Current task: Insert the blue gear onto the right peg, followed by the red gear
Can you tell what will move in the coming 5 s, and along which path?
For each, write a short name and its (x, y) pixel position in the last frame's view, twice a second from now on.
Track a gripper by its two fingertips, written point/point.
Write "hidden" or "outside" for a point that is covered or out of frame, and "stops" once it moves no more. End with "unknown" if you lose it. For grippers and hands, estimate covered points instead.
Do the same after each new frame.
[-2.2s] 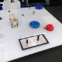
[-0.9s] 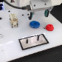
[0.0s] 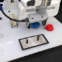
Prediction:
blue gear: (35, 25) (36, 24) (37, 24) (38, 24) (39, 24) (41, 24) (41, 28) (41, 32) (41, 34) (40, 35) (39, 36)
gripper: (25, 29)/(40, 27) (25, 29)/(40, 27) (28, 29)/(38, 27) (29, 27)/(39, 25) (31, 24)/(42, 23) (32, 25)/(44, 24) (30, 31)/(44, 29) (30, 40)/(44, 38) (30, 40)/(44, 38) (28, 39)/(42, 38) (28, 41)/(42, 39)

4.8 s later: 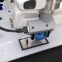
blue gear: (40, 35) (39, 38) (39, 40) (38, 39) stops
gripper: (28, 41)/(42, 39) (28, 44)/(41, 42) (27, 47)/(40, 45) (26, 44)/(44, 42) (27, 33)/(47, 31) (34, 27)/(52, 25) (39, 23)/(55, 21) (39, 24)/(55, 22) (40, 25)/(55, 23) (39, 28)/(55, 26) (39, 31)/(54, 29)

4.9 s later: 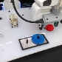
red gear: (50, 28) (50, 28) (50, 27) (50, 27) (50, 27) (49, 26) (45, 28) (42, 33) (40, 35) (39, 36) (39, 37)
gripper: (39, 31)/(54, 29) (39, 32)/(54, 30) (40, 32)/(52, 30) (43, 31)/(50, 30) (45, 28)/(52, 27) (43, 26)/(51, 25) (37, 29)/(46, 28) (32, 35)/(41, 34) (30, 38)/(40, 37) (30, 36)/(39, 35) (28, 38)/(38, 37)

